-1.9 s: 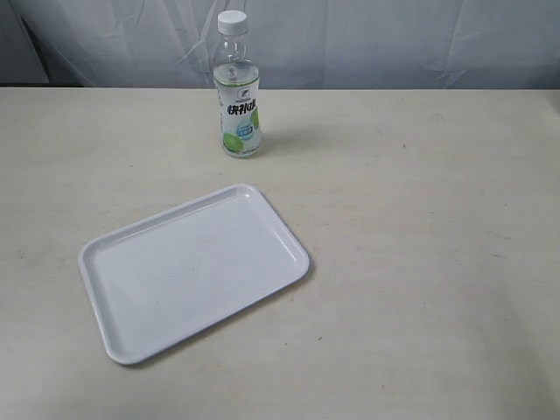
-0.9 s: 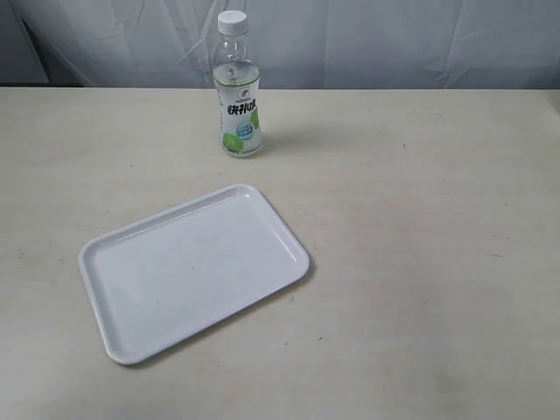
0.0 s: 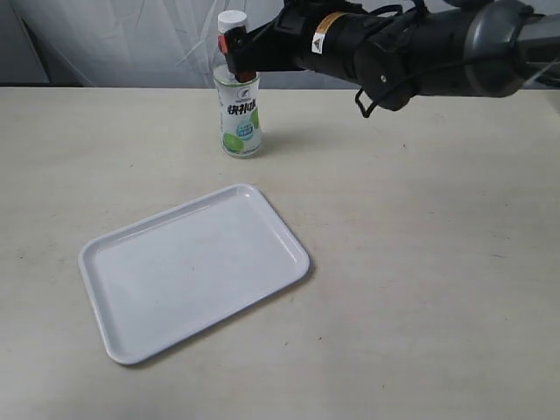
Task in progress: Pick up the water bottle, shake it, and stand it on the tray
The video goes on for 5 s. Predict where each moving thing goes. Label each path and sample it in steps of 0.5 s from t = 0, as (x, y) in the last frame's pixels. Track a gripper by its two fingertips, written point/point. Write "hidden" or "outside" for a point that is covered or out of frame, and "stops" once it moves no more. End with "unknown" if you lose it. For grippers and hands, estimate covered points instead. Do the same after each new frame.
clear water bottle with white cap: (237, 90) (237, 90) (237, 90) (237, 90) (239, 91) (241, 92) (215, 108) (174, 116) (178, 83) (183, 59) (194, 30)
robot's right gripper: (226, 43)/(295, 14) (210, 58)/(273, 31) (202, 57)/(263, 35) (203, 66)/(264, 52) (202, 55)/(264, 46) (214, 73)/(255, 62) outside (96, 61)/(163, 23) (141, 108)/(205, 69) (165, 163)/(223, 123) outside

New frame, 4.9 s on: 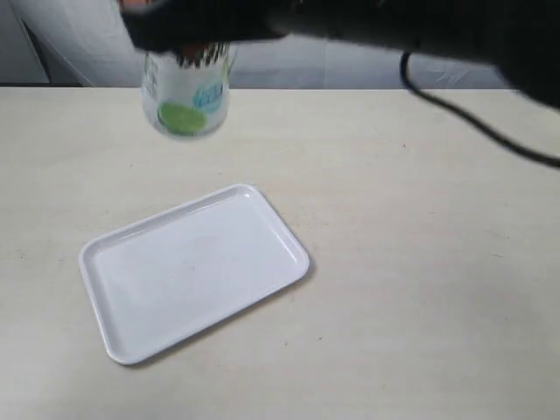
clear water bottle with white cap: (185, 22) (229, 64) (273, 107) (270, 99) (220, 115) (195, 117) (218, 107) (233, 113) (226, 149) (217, 190) (215, 199)
robot's right gripper: outside (169, 185)/(226, 144) (226, 93)/(286, 76) (144, 119)/(209, 83) (132, 128)/(202, 92) (219, 62)/(284, 39) (131, 125)/(199, 84) (189, 109)/(253, 74) (193, 187)/(245, 157) (173, 203)/(223, 168) (165, 197)/(224, 156)

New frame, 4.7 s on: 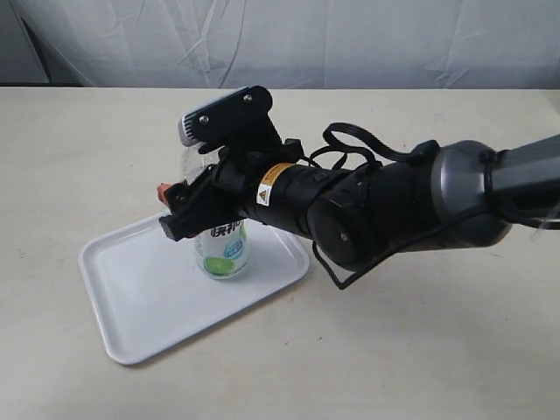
robot's right gripper: (164, 196)/(223, 157) (160, 182)/(222, 139) (148, 104)/(217, 59) (255, 45)/(257, 43) (276, 64)/(278, 63) outside outside outside outside stops

